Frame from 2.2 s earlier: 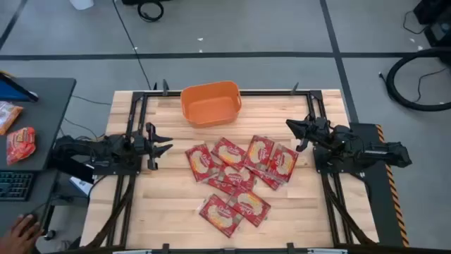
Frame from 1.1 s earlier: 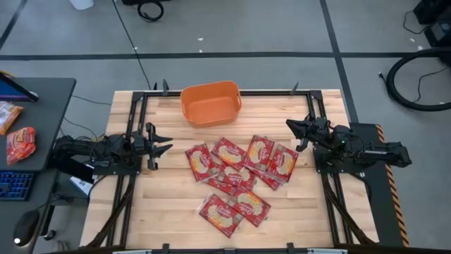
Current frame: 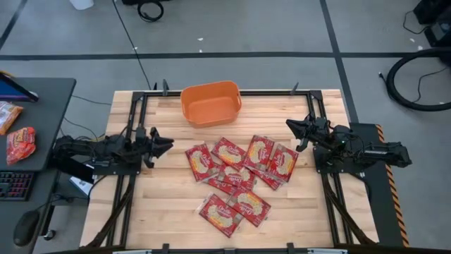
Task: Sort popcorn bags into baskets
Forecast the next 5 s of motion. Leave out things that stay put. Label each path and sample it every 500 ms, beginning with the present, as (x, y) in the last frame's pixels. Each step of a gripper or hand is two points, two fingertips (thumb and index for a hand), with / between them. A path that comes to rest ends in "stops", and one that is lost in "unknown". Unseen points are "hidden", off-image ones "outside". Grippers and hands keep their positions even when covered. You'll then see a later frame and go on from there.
red popcorn bag: (202, 162) (202, 162) (202, 162) (202, 162) (202, 162) (204, 160) (205, 146) (206, 125) hidden hidden hidden
robot's left gripper: (174, 141)/(174, 145) (178, 154)/(177, 158) (188, 157)/(187, 166) (192, 156)/(191, 167) (195, 159)/(191, 168) (197, 159)/(195, 164) (203, 159)/(203, 159) (213, 128)/(213, 129) (204, 106)/(204, 106) (205, 107)/(206, 108) (221, 119)/(222, 125)

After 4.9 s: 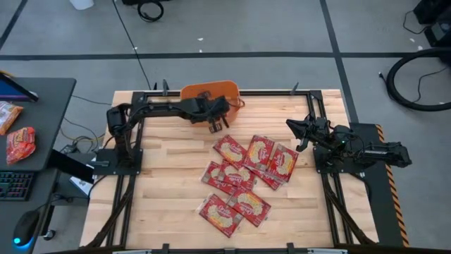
red popcorn bag: (232, 152) (232, 152) (232, 152) (233, 150) (232, 149) (227, 134) (217, 108) (209, 108) stops
robot's left gripper: (216, 110)/(217, 115) (221, 142)/(219, 149) (221, 146)/(217, 154) (220, 145)/(218, 151) (220, 147)/(219, 147) (217, 126)/(217, 126) (202, 101)/(202, 101) (197, 102)/(198, 106) (221, 135)/(221, 142) (237, 152)/(237, 162) (253, 154)/(251, 163)

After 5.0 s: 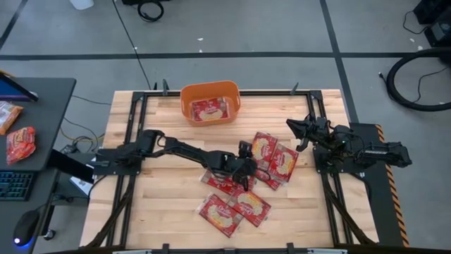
red popcorn bag: (261, 150) (262, 148) (262, 146) (261, 144) (255, 141) (243, 131) (236, 102) (217, 85) (214, 94) (211, 103) (210, 104)
red popcorn bag: (237, 175) (237, 174) (237, 173) (236, 170) (235, 167) stops
hand on the left: outside outside outside outside outside outside outside (202, 250)/(202, 243) (192, 248)/(192, 238) (182, 247)/(182, 233) outside
robot's left gripper: (253, 154)/(251, 163) (254, 157)/(251, 165) (254, 156)/(251, 163) (251, 154)/(250, 155) (248, 143)/(248, 143) (247, 123)/(247, 123) (238, 90)/(238, 90) (226, 78)/(226, 78) (214, 90)/(214, 90) (198, 99)/(198, 99) (213, 102)/(210, 108)

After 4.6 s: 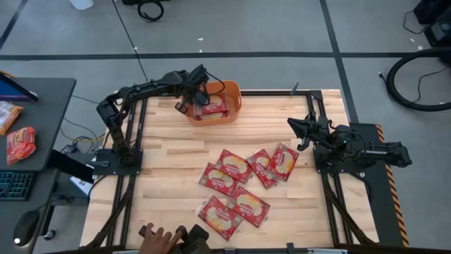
red popcorn bag: (235, 166) (235, 166) (235, 166) (235, 166) (235, 166) (235, 161) (229, 148) (221, 109) (217, 106) (213, 104) (209, 102)
robot's left gripper: (197, 98)/(196, 99) (219, 108)/(218, 115) (234, 143)/(232, 152) (230, 167)/(228, 175) (226, 165)/(223, 173) (222, 162)/(222, 164) (217, 148)/(217, 149) (210, 112)/(210, 113) (200, 101)/(200, 102) (205, 110)/(206, 119) (216, 157)/(215, 167)

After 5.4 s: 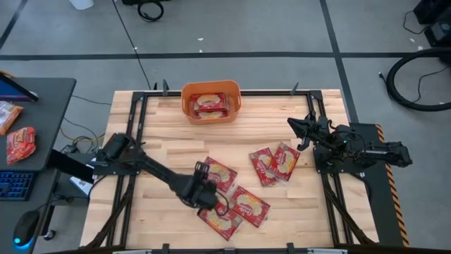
red popcorn bag: (216, 174) (216, 174) (217, 173) (217, 150) (217, 127) (214, 105) (210, 102) stops
red popcorn bag: (265, 167) (265, 167) (265, 167) (265, 167) (265, 167) (265, 167) (265, 167) (265, 167) (265, 167) (265, 167) (257, 162)
robot's left gripper: (205, 175)/(202, 184) (201, 170)/(200, 177) (199, 172)/(199, 173) (200, 157)/(200, 157) (195, 121)/(195, 121) (195, 103)/(195, 103) (200, 107)/(203, 114) (234, 145)/(234, 153) (251, 152)/(248, 158) (255, 154)/(250, 159) (245, 151)/(244, 152)

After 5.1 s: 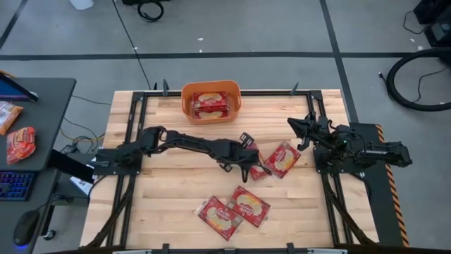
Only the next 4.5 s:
red popcorn bag: (254, 161) (232, 137) (216, 102) (208, 96) stops
robot's left gripper: (241, 150)/(241, 151) (228, 129)/(228, 129) (209, 89)/(209, 89) (194, 85)/(194, 85) (192, 99)/(194, 102) (220, 115)/(221, 121) (226, 144)/(225, 150) (221, 140)/(221, 146) (209, 142)/(210, 149) (204, 142)/(205, 148)
robot's right gripper: (288, 119)/(288, 118) (288, 119)/(289, 117) (289, 119)/(289, 117) (289, 118)/(289, 117) (289, 118)/(289, 117) (289, 118)/(289, 117) (289, 118)/(289, 117) (291, 117)/(291, 116) (295, 114)/(296, 112) (270, 120)/(271, 119)

